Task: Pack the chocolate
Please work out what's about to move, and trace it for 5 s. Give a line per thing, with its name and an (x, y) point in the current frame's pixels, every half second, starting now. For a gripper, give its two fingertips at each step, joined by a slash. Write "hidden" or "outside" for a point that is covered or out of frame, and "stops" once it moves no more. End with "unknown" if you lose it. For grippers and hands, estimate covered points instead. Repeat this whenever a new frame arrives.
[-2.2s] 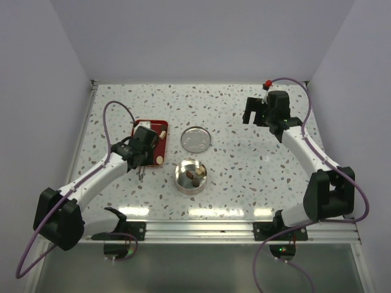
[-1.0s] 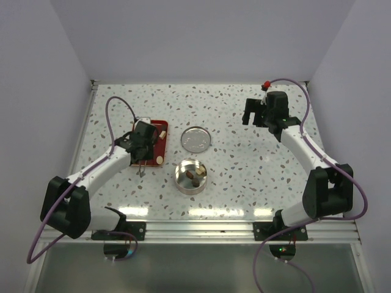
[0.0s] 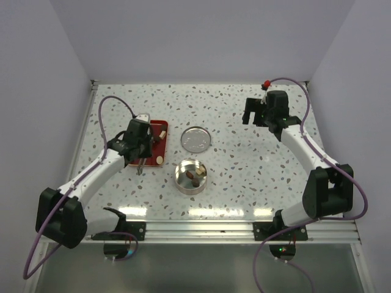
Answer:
metal tongs: (147, 153) (154, 159) (165, 170) (164, 174) (160, 166) (152, 153) (147, 151) stops
dark brown chocolate piece: (156, 139) (168, 142) (188, 154) (188, 163) (185, 185) stops
robot's left gripper: (143, 151)/(149, 151) (154, 159)/(159, 160) (165, 169)/(169, 172) (163, 173)/(169, 176) (159, 165)/(165, 168) (148, 148)/(156, 149) (143, 153)/(152, 154) (142, 154)/(151, 155) (144, 155)/(153, 155) stops

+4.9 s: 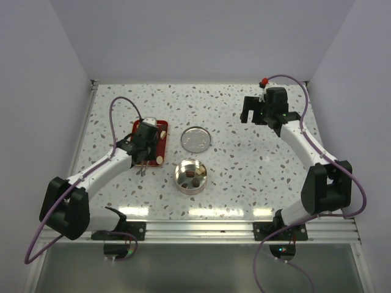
metal tongs: (147, 154) (150, 152) (162, 161) (166, 173) (169, 175) (164, 161) (152, 150) (149, 154) (152, 158) (155, 158) (155, 151)
brown chocolate piece: hidden hidden (180, 142) (190, 159) (198, 172) (202, 178) stops
robot's left gripper: (145, 153)/(151, 154) (147, 151)/(152, 152) (161, 159)/(166, 161) (167, 177)/(172, 180) (167, 180)/(174, 183) (167, 156)/(174, 159) (147, 146)/(155, 147) (146, 155)/(154, 155) (149, 156)/(157, 157) (151, 155)/(158, 156) (153, 149)/(158, 149)

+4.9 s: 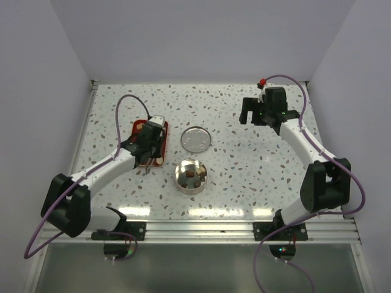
metal tongs: (155, 151) (156, 147) (167, 168) (167, 177) (167, 186) (158, 171) (149, 155) (144, 148) stops
white rectangular chocolate: hidden (170, 124) (188, 146) (192, 162) (195, 179) stops
robot's left gripper: (153, 149)/(158, 150) (156, 146)/(161, 147) (167, 166)/(172, 168) (167, 184)/(172, 186) (165, 184)/(171, 187) (162, 160)/(169, 162) (146, 146)/(154, 146) (140, 150)/(148, 150) (139, 151)/(147, 151) (139, 150)/(147, 149) (139, 147)/(147, 147)

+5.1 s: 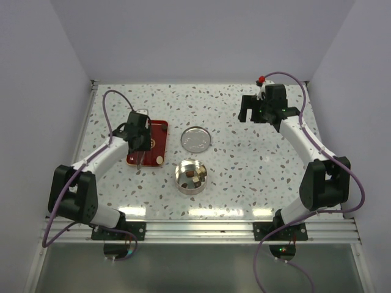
metal tongs: (144, 150) (144, 149) (150, 148) (163, 167) (162, 182) (162, 185) (162, 180) (158, 161) (147, 144) (145, 145) (143, 147)
dark square chocolate: hidden hidden (161, 127) (182, 146) (183, 163) (185, 172) (189, 180) stops
robot's left gripper: (139, 147)/(147, 147) (141, 145)/(147, 145) (147, 146)/(152, 146) (163, 165)/(168, 167) (162, 182)/(167, 184) (162, 183)/(168, 186) (161, 183)/(168, 185) (159, 159)/(166, 161) (144, 142)/(152, 143) (141, 146)/(149, 147) (137, 150)/(145, 150)

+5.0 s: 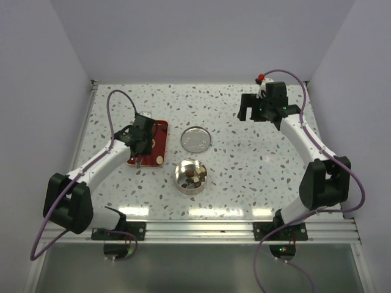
metal tongs: (143, 147) (140, 148) (141, 147) (144, 147) (155, 152) (164, 162) (168, 180) (168, 178) (164, 163) (160, 136) (133, 128)
brown chocolate piece: hidden hidden hidden hidden hidden (184, 143) (192, 166) (194, 171) stops
robot's left gripper: (137, 150)/(145, 150) (134, 147)/(143, 147) (135, 146)/(144, 146) (137, 144)/(143, 144) (144, 142)/(149, 142) (164, 159)/(168, 161) (167, 180)/(172, 183) (167, 180)/(173, 184) (163, 168)/(170, 171) (161, 133)/(167, 134) (125, 122)/(132, 121)

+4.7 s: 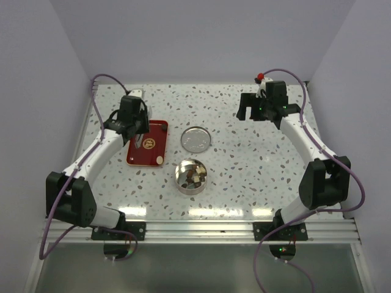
metal tongs: (143, 128) (124, 129) (115, 137) (114, 145) stops
robot's left gripper: (141, 127)/(148, 126) (118, 124)/(125, 123) (111, 135)/(118, 134) (108, 141)/(115, 141) (100, 137)/(119, 136) (96, 128)/(116, 125) (109, 110)/(130, 107) (130, 109)/(150, 109) (131, 109)/(151, 109) (132, 109)/(151, 109) (155, 113)/(170, 115)
robot's right gripper: (237, 115)/(257, 115) (235, 118)/(254, 118) (235, 118)/(254, 118) (236, 119)/(255, 118) (238, 120)/(257, 120) (238, 120)/(257, 119) (225, 123)/(243, 121) (210, 131)/(224, 129) (206, 134)/(215, 133) (211, 135)/(211, 135) (210, 133)/(211, 133)

